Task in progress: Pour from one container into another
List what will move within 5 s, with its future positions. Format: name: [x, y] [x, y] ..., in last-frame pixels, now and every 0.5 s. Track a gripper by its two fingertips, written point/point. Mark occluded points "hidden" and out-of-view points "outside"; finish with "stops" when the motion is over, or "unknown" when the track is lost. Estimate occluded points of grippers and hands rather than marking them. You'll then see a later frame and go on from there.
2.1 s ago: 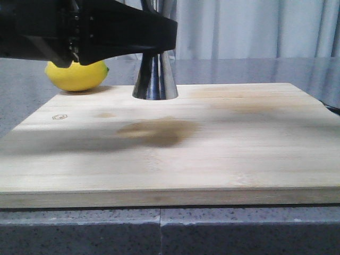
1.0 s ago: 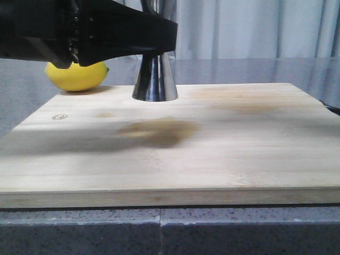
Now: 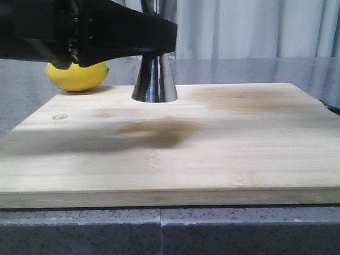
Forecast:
small clear glass beaker: hidden hidden [259, 12] [248, 43] [243, 65] [242, 69] [240, 73] stops
robot's right gripper: outside outside outside [233, 53]/[250, 47] [228, 73]/[244, 67] [226, 77]/[241, 71] [226, 77]/[242, 71] [226, 78]/[247, 72] [223, 73]/[248, 69] [226, 46]/[252, 43] outside

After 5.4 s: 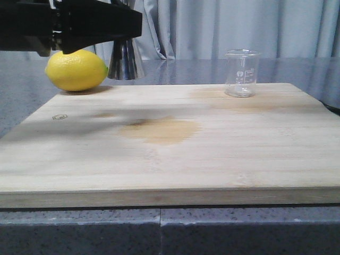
steel double-cone jigger: [124, 22] [121, 49] [122, 57] [123, 64] [124, 65] [124, 66] stops
robot's left gripper: [138, 23]/[140, 23] [136, 57]/[138, 58] [136, 66]/[139, 66] [138, 71]/[140, 72] [139, 73]/[141, 74] [140, 73]/[142, 74] [139, 76]/[143, 78] [138, 77]/[144, 81] [137, 70]/[143, 75] [128, 73]/[134, 77] [113, 58]/[117, 60]

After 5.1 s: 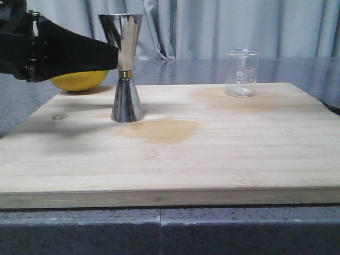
robot's left gripper: [113, 57]/[116, 57] [55, 17]/[58, 15] outside outside stops

